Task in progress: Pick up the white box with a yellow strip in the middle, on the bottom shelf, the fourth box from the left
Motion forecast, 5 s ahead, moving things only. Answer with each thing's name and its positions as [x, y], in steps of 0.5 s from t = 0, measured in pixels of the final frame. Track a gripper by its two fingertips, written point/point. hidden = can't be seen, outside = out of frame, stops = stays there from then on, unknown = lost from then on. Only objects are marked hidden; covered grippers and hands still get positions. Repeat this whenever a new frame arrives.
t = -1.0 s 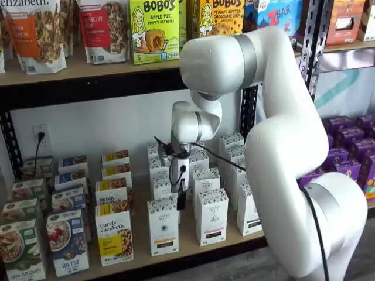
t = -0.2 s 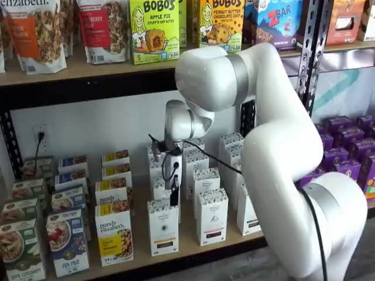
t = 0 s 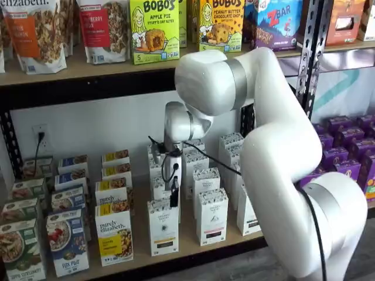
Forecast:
white box with yellow strip: [163, 227] [163, 227] [163, 227] [163, 227] [163, 227] [163, 227] [164, 227] [165, 227] [167, 227] [169, 229] [170, 234]
gripper: [173, 203]/[169, 189] [172, 207]/[168, 193] [171, 213]/[167, 198] [170, 216]/[166, 201] [169, 217]/[165, 205] [169, 218]/[166, 206] [168, 217]/[166, 208] [169, 216]/[167, 206] [171, 215]/[168, 206] [174, 217]/[171, 207] [175, 221]/[172, 211]

